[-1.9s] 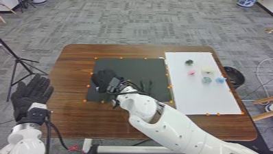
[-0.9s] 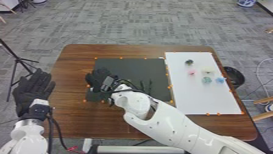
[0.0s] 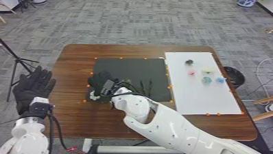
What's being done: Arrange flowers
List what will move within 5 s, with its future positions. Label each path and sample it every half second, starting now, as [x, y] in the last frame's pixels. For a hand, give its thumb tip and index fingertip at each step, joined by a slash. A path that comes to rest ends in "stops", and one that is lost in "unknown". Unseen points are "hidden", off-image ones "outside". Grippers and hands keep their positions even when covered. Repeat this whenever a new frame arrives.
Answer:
white flower: [95, 95] [93, 94] hidden hidden hidden hidden [100, 92] stops
left hand: [23, 75]/[39, 67] [22, 75]/[38, 67] [21, 75]/[38, 67] [21, 76]/[38, 67] [23, 76]/[39, 67] [31, 74]/[48, 67] [35, 71]/[52, 63] [33, 64]/[49, 56] [36, 61]/[52, 53] [42, 60]/[57, 51] [45, 59]/[60, 50]
right hand: [96, 94]/[90, 84] [89, 97]/[84, 86] [90, 101]/[82, 93] [93, 101]/[86, 92] [96, 98]/[90, 88] [101, 83]/[96, 70] [126, 69]/[123, 56] [176, 70]/[177, 59] [200, 86]/[202, 75] [200, 84]/[203, 74] [201, 82]/[204, 74]

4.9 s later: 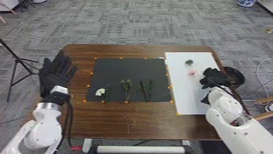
teal flower: hidden hidden hidden [186, 77] [147, 69] [118, 66] [105, 74] [102, 78] [102, 80] [104, 81] [105, 82]
left hand: [46, 59]/[62, 50] [39, 59]/[54, 49] [36, 60]/[52, 51] [27, 66]/[42, 57] [18, 73]/[35, 64] [19, 77]/[36, 68] [23, 76]/[41, 66] [23, 74]/[41, 65] [23, 73]/[41, 64] stops
right hand: [200, 82]/[204, 74] [204, 84]/[206, 76] [204, 84]/[206, 77] [186, 77]/[186, 72] [149, 68]/[148, 63] [120, 67]/[116, 62] [106, 75]/[102, 69] [103, 79]/[98, 73] [103, 81]/[98, 75] [105, 82]/[100, 75] [106, 83]/[102, 76]

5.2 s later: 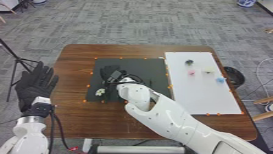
teal flower: [106, 82] [106, 82] [105, 83] [92, 79] [90, 80] hidden [90, 80] [90, 80] [90, 80] [90, 80] hidden
left hand: [24, 71]/[41, 62] [24, 72]/[41, 63] [26, 73]/[42, 63] [27, 73]/[43, 64] [25, 71]/[41, 65] [14, 71]/[31, 64] [18, 70]/[35, 62] [21, 70]/[38, 62] [23, 69]/[40, 62] stops
right hand: [106, 83]/[102, 76] [106, 83]/[102, 76] [105, 83]/[100, 74] [102, 84]/[98, 76] [98, 83]/[93, 73] [89, 81]/[82, 68] [88, 87]/[84, 78] [89, 86]/[85, 78] [91, 85]/[86, 77] [90, 83]/[86, 76] [86, 82]/[84, 72]

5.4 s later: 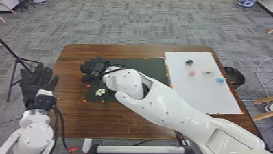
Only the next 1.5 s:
left hand: [24, 70]/[41, 63] [29, 67]/[44, 62] [43, 53]/[55, 51] [58, 61]/[67, 64]
right hand: [83, 80]/[82, 70] [80, 65]/[83, 54] [86, 61]/[88, 49] [92, 63]/[94, 52]

